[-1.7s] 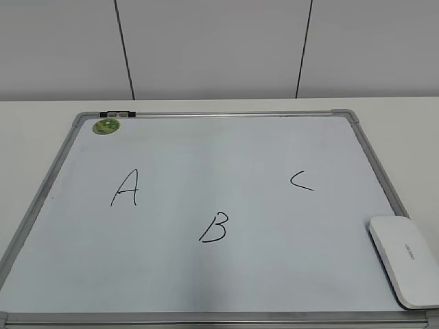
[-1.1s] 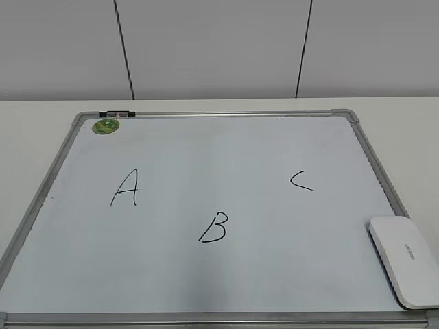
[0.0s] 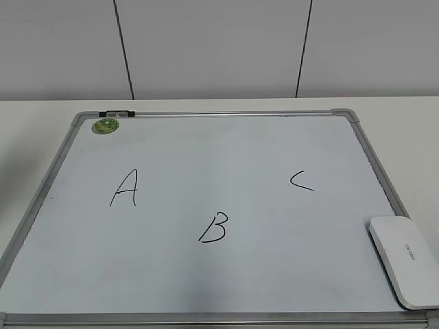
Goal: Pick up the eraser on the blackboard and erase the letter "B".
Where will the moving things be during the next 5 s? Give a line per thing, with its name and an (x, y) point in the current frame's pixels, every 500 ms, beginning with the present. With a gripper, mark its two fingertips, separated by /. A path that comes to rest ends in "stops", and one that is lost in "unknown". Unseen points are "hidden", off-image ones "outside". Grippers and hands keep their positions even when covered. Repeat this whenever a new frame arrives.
robot's left gripper: outside (23, 165)/(40, 166) (41, 196)/(57, 197) (41, 187)/(57, 189) (43, 193)/(59, 194) (48, 194)/(60, 195) (49, 195)/(51, 195) stops

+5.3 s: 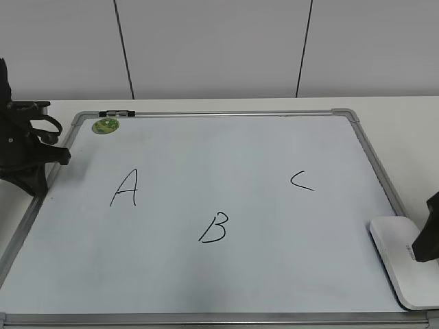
white board eraser: (407, 261) (407, 261) (407, 261) (407, 261) (407, 261) (406, 251) (375, 214) (293, 201) (249, 210) (236, 227) (214, 244)
robot's right gripper: (425, 258)/outside (399, 260)/(436, 260) (391, 251)/outside (391, 266)/outside (387, 266)/(429, 263) (386, 265)/(425, 263) (366, 210)/(404, 207) (261, 194)/(291, 184) (229, 225)/(257, 212) (225, 228)/(253, 215) (200, 249)/(229, 231)

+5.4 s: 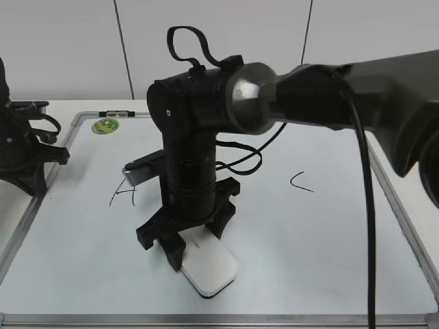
white board eraser: (198, 257) (217, 180) (313, 159) (366, 157) (380, 167) (383, 172) (377, 175) (373, 182) stops
robot's left gripper: (50, 196)/(52, 196) (50, 196)/(52, 196) (50, 196)/(52, 196) (51, 196)/(52, 196) (51, 196)/(53, 196) (51, 196)/(53, 196) (51, 196)/(53, 196) (51, 196)/(53, 196) (37, 176)/(60, 176) (5, 146)/(43, 146) outside
robot's right gripper: (174, 269)/(204, 246) (192, 184)/(222, 170) (289, 160)/(320, 153) (350, 159)/(383, 159) (357, 172)/(389, 173) (362, 174)/(394, 174) (357, 177)/(388, 177) (349, 186)/(384, 188) (346, 152)/(384, 153) (357, 119)/(391, 121) (381, 116)/(420, 121)

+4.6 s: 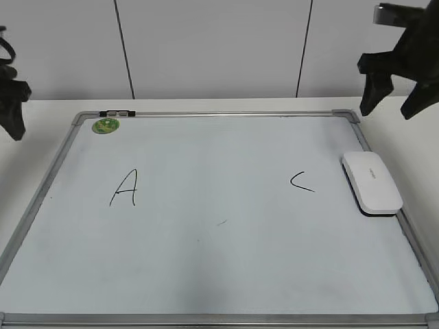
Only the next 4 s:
robot's left gripper: outside/(35, 136) outside outside outside stops
robot's right gripper: (364, 114)/(399, 117) (383, 126)/(423, 131) (437, 173)/outside outside outside stops

